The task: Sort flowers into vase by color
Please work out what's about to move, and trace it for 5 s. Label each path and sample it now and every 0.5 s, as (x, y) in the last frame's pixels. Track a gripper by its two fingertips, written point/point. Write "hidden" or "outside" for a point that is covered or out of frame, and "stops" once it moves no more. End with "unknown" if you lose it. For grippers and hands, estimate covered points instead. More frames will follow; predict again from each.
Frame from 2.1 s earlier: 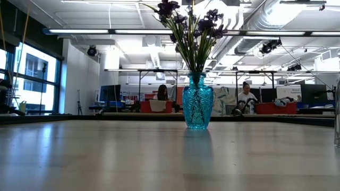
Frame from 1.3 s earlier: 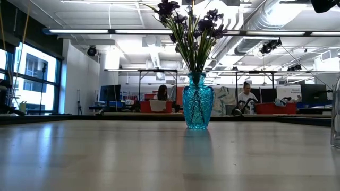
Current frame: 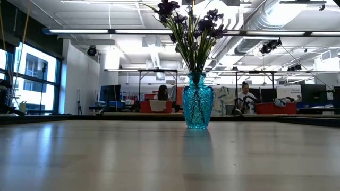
robot's left gripper: outside outside outside outside outside outside (119, 12)/(119, 12) (101, 34)/(101, 34) (96, 39)/(96, 39) stops
robot's right gripper: outside outside outside outside outside outside outside (243, 6)/(243, 6) (255, 8)/(255, 8) outside (287, 15)/(287, 15)

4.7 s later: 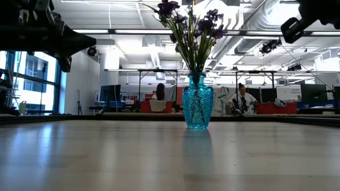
robot's left gripper: (97, 41)/(97, 41) (97, 41)/(97, 41) (97, 41)/(97, 41) (95, 38)/(95, 38) (85, 18)/(85, 18) (87, 23)/(87, 23) (84, 31)/(84, 31) (83, 42)/(83, 42) stops
robot's right gripper: outside (286, 22)/(286, 22) (282, 37)/(282, 37) stops

